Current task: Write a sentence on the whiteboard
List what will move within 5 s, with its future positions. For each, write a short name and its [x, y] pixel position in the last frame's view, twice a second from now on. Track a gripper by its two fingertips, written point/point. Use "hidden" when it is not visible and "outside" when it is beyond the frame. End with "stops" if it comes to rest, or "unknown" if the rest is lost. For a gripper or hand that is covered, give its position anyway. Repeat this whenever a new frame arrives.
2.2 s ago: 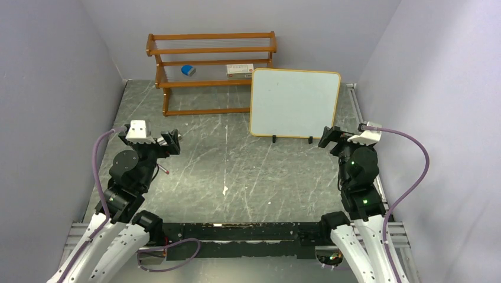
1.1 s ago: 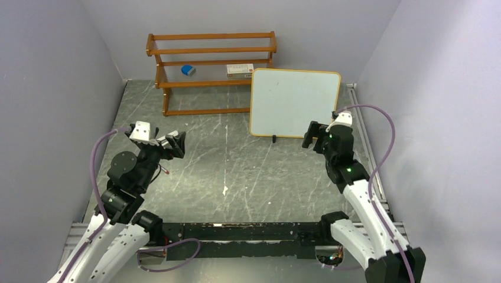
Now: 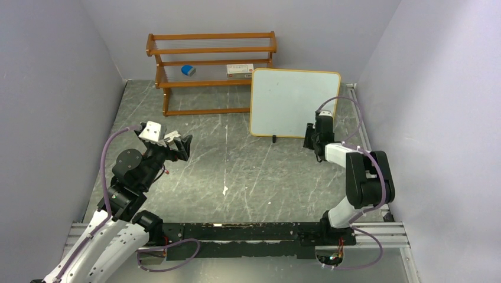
yellow-framed whiteboard: [294, 103] [290, 104] [283, 105] [258, 118] [251, 130] [246, 135] stops
robot's left gripper: [167, 127]/[191, 134] [167, 127]/[192, 134] [167, 127]/[191, 134] [167, 127]/[191, 134] [166, 127]/[190, 134] [162, 127]/[187, 132] [158, 127]/[184, 131] [156, 129]/[182, 131] [152, 135]/[178, 132] [145, 155]/[168, 145] [142, 163]/[154, 155]
robot's right gripper: [306, 141]/[314, 142] [307, 141]/[308, 141] [292, 148]/[294, 147] [277, 157]/[279, 156] [271, 167]/[274, 167] [270, 170]/[272, 170] [269, 172]/[271, 172] [271, 173]/[278, 172] [270, 167]/[284, 166] [274, 155]/[293, 152] [280, 152]/[300, 150]

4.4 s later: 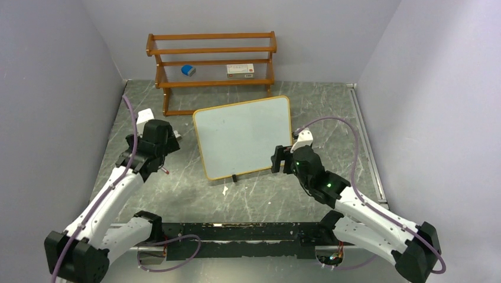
white marker pen: [159, 166] [159, 166] [159, 166] [157, 165] [157, 155] [163, 134] [196, 127] [218, 128] [222, 128] [225, 127] [236, 128]
red marker cap: hidden hidden hidden hidden hidden [151, 120] [184, 113] [207, 115] [210, 115] [213, 114] [221, 118]
robot's left gripper: [146, 150]/[170, 141] [141, 164]/[156, 154] [148, 165]/[155, 161] [151, 161]/[153, 161] [150, 148]/[151, 147] [157, 130]/[158, 128] [193, 119]/[194, 118] [216, 123]/[217, 121] [218, 123]/[219, 122] [217, 124]/[219, 120] [200, 119]/[216, 118]
robot's right gripper: [272, 157]/[291, 154] [279, 153]/[299, 150] [280, 153]/[300, 150] [280, 153]/[300, 150] [272, 155]/[294, 149] [249, 154]/[268, 144] [222, 153]/[241, 137] [214, 140]/[231, 130] [221, 134]/[226, 131] [222, 133]/[225, 132] [244, 127]/[246, 126]

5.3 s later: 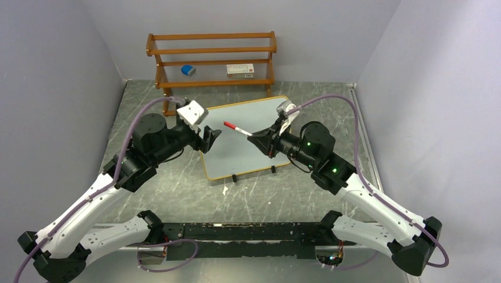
white marker pen: [244, 132] [240, 142] [240, 145] [238, 147] [236, 148] [234, 153] [234, 155] [235, 154] stops
red marker cap: [229, 125] [224, 138] [223, 142] [222, 145] [220, 148] stops
robot's left gripper: [205, 115]/[221, 130] [217, 123]/[224, 144] [225, 137]/[227, 149] [226, 147]/[226, 149] [225, 148]/[225, 150] stops
robot's right gripper: [249, 136]/[250, 134] [245, 145]/[246, 143] [244, 148]/[245, 146] [242, 149]/[243, 147] [236, 156]/[239, 150] [238, 155]/[242, 146] [237, 159]/[240, 151] [236, 157]/[238, 152] stops

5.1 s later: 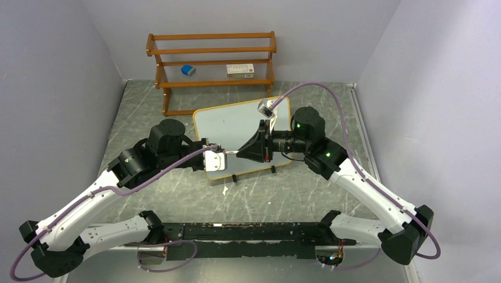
white marker pen: [237, 152] [239, 152] [248, 147] [267, 138] [288, 130] [290, 133] [290, 134] [288, 134] [287, 132] [284, 130] [273, 129]
red marker cap: [221, 152] [223, 152] [221, 150] hidden hidden hidden hidden [242, 204] stops
robot's left gripper: [225, 152]/[225, 154] [224, 151]/[224, 153] [218, 149]/[219, 152] [220, 159]/[220, 162] [239, 190]/[239, 192] [242, 201]/[242, 203] [243, 199]/[243, 206] [247, 170]/[252, 191] [228, 130]/[246, 150] [188, 96]/[211, 107] [184, 106]/[197, 110]
robot's right gripper: [237, 154]/[237, 152] [237, 153]/[238, 151] [252, 151]/[252, 149] [270, 137]/[271, 135] [290, 130]/[293, 129] [290, 134]/[292, 133] [290, 135]/[292, 134] [288, 136]/[290, 135] [288, 132]/[290, 131] [284, 131]/[286, 130] [271, 130]/[273, 129]

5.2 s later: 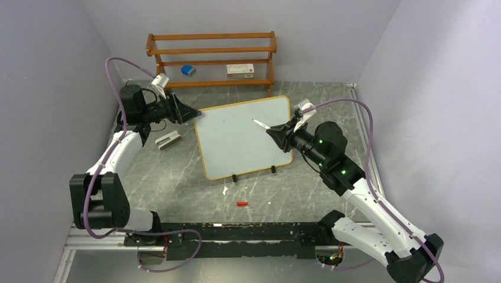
white marker pen: [268, 128] [250, 137] [235, 140] [220, 141] [209, 141] hidden hidden hidden hidden hidden hidden
robot's left gripper: [194, 110]/[200, 113] [202, 112]/[202, 112] [204, 120]/[205, 121] stops
robot's right gripper: [267, 129]/[269, 128] [250, 137]/[251, 135] [234, 140]/[236, 138] [220, 142]/[222, 140] [212, 144]/[214, 142] [210, 142]/[212, 140] [207, 140]/[209, 138] [206, 140]/[209, 138] [207, 141]/[209, 139] [207, 144]/[209, 142] [207, 149]/[209, 147]

